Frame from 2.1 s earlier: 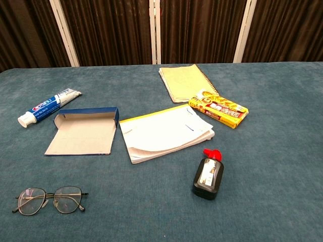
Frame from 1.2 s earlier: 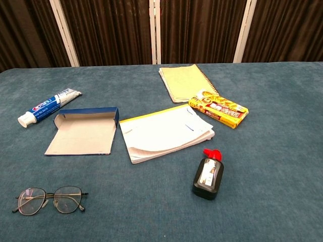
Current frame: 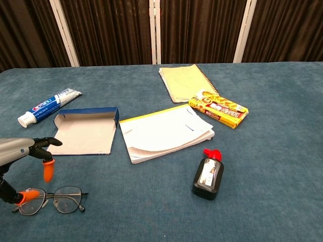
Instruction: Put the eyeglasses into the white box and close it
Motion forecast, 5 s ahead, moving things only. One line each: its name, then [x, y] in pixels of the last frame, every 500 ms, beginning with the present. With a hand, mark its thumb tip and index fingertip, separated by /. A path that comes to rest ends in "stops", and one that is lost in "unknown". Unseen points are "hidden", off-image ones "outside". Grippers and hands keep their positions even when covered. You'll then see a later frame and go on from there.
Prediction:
thin-framed eyeglasses: [50, 200] [50, 200] [50, 200] [50, 201] [53, 185] [61, 146] [72, 125] [82, 120] [87, 124] stops
left robot hand: [39, 193]/[47, 181] [45, 198]/[52, 188] [48, 198]/[52, 192] [50, 198]/[52, 194] [51, 181]/[53, 179] [57, 143]/[58, 141] [70, 123]/[71, 120] [81, 117]/[84, 111] [82, 120]/[92, 96] [81, 125]/[93, 84] [90, 125]/[102, 86]

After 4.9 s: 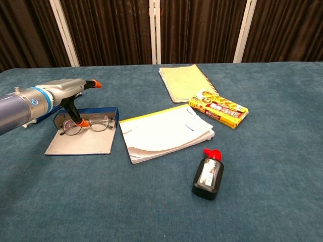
thin-framed eyeglasses: [87, 125] [89, 123] [88, 120] [88, 120] [88, 120] [88, 120] [88, 120] [88, 120] [88, 120] [89, 118] [90, 115]
blue box with white lining: [84, 131] [84, 131] [84, 131] [84, 131] [84, 131] [84, 131] [84, 131] [84, 131] [84, 131] [84, 130] [86, 123]
left robot hand: [89, 125]/[101, 86] [92, 124]/[106, 86] [91, 118]/[106, 82] [86, 119]/[103, 80] [69, 136]/[93, 92] [73, 150]/[97, 107] [77, 157]/[99, 114] [79, 156]/[100, 115] [80, 157]/[99, 117] [80, 155]/[99, 118] [82, 145]/[100, 115]

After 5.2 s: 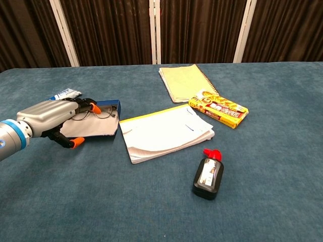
thin-framed eyeglasses: [91, 113] [92, 110] [92, 113] [90, 120] [80, 133] [84, 134] [91, 131] hidden hidden hidden hidden
blue box with white lining: [87, 119] [90, 113] [89, 115] [85, 121] [74, 132] [79, 132] [88, 128] [92, 126] stops
left robot hand: [84, 139]/[100, 113] [83, 127]/[95, 109] [79, 127]/[86, 116] [72, 129]/[74, 124] [57, 134]/[60, 130] [64, 132]/[67, 127] [76, 127]/[79, 120] [84, 120]/[87, 113] [85, 118]/[93, 95] [83, 121]/[100, 81] [82, 138]/[102, 101]

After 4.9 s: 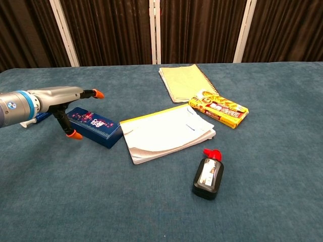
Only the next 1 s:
left robot hand: [82, 138]/[103, 97] [84, 137]/[96, 116] [78, 135]/[99, 93]

